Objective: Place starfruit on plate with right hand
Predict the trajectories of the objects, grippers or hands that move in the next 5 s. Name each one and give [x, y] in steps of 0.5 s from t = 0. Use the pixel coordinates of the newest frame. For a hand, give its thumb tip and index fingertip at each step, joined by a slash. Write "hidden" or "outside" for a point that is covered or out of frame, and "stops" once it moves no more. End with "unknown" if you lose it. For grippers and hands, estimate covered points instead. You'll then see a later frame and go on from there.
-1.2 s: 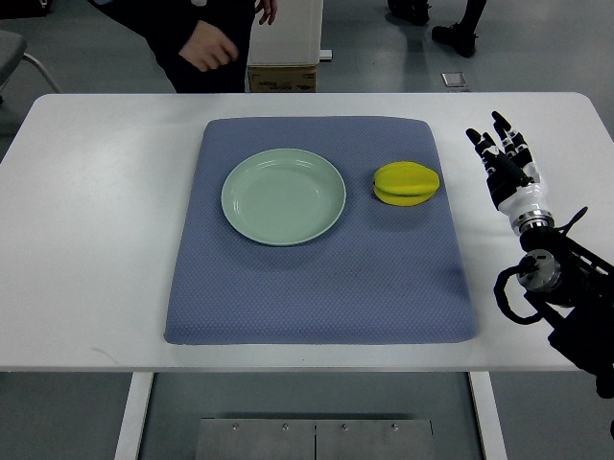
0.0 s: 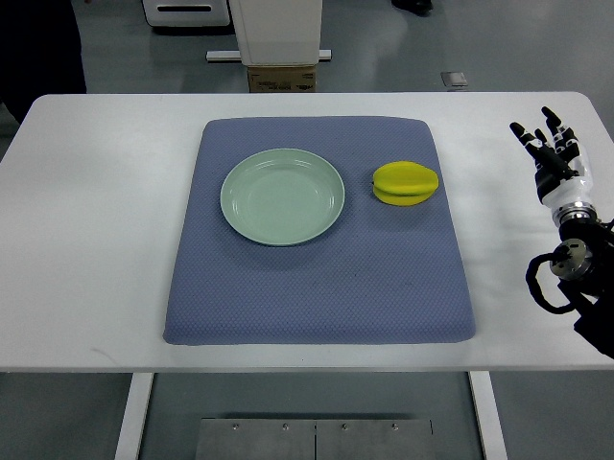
yellow starfruit: [406, 183] [406, 183] [406, 183] [406, 183] [406, 183] [406, 183] [406, 183] [406, 183] [403, 173] [404, 150] [354, 137]
right robot hand: [512, 126]/[544, 108] [481, 133]/[505, 103] [449, 140]/[465, 98] [425, 161]/[432, 111] [418, 189]/[419, 138] [414, 196]/[415, 146] [402, 203]/[402, 152] [396, 201]/[396, 151] [393, 186]/[393, 149] [393, 164]/[394, 124] [343, 154]/[343, 111]

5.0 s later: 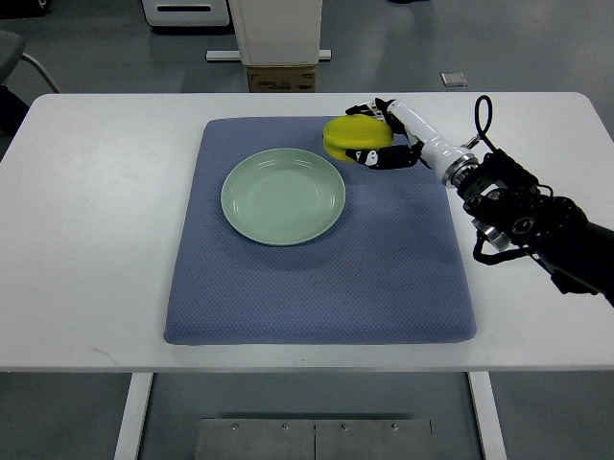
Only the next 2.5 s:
yellow starfruit: [357, 137] [337, 150] [333, 164] [316, 180] [311, 186] [311, 186]
right robot hand: [346, 153]/[346, 111] [326, 166]/[324, 124] [326, 181]/[321, 138] [323, 194]/[316, 139] [334, 165]/[340, 113] [412, 118]/[440, 84]

